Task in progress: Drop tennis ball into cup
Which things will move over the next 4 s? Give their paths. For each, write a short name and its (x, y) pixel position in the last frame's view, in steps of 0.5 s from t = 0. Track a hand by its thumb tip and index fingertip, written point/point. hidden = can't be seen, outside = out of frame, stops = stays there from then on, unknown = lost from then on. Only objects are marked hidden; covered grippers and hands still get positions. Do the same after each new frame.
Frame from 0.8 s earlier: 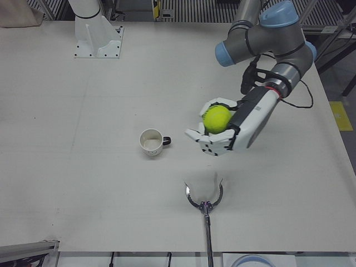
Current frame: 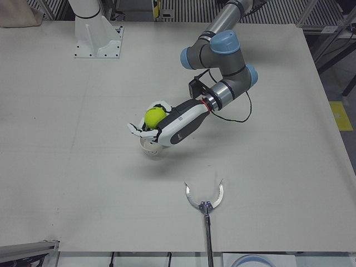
yellow tennis ball: (156, 118) (157, 121) (158, 124) (159, 127) (161, 124) (162, 120) (163, 117) (151, 138) (152, 142)
robot hand: (147, 111)/(127, 125) (147, 114)/(129, 132) (148, 117)/(130, 139) (149, 119)/(132, 146) (150, 116)/(133, 140) (152, 112)/(135, 134) (153, 109)/(136, 129) (140, 108)/(123, 129) (152, 106)/(146, 159)

